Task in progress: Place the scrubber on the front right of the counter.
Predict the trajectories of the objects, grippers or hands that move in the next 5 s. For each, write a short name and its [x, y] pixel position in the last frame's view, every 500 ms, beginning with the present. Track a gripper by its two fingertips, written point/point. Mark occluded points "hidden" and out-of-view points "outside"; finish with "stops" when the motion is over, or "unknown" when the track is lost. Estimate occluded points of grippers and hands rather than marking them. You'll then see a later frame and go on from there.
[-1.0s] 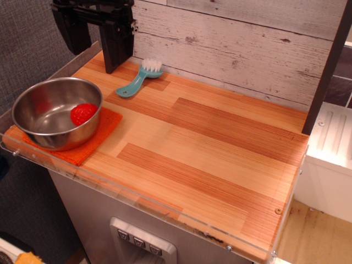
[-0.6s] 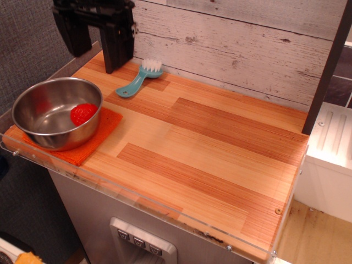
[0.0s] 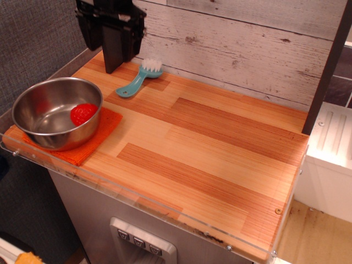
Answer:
teal scrubber brush with white bristles: [140, 79] [140, 79] [140, 79] [140, 79] [140, 79] [144, 72] [147, 60] [172, 73] [194, 128] [216, 167] [225, 190]
black robot gripper: [93, 50]/[126, 62] [98, 60]/[130, 69] [103, 70]/[134, 77] [111, 78]/[140, 86] [119, 87]/[147, 95] [128, 80]/[147, 86] [133, 68]/[149, 73] [158, 80]/[175, 86] [177, 139]/[196, 147] [200, 178]/[223, 188] [205, 189]/[236, 201]

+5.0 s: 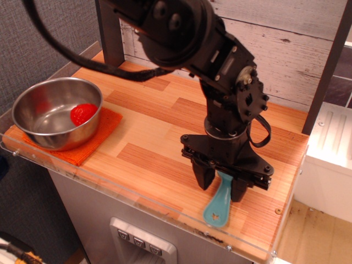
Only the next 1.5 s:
black robot gripper: [205, 189]/[236, 201] [172, 146]/[215, 164] [109, 74]/[147, 87] [96, 75]/[131, 89]

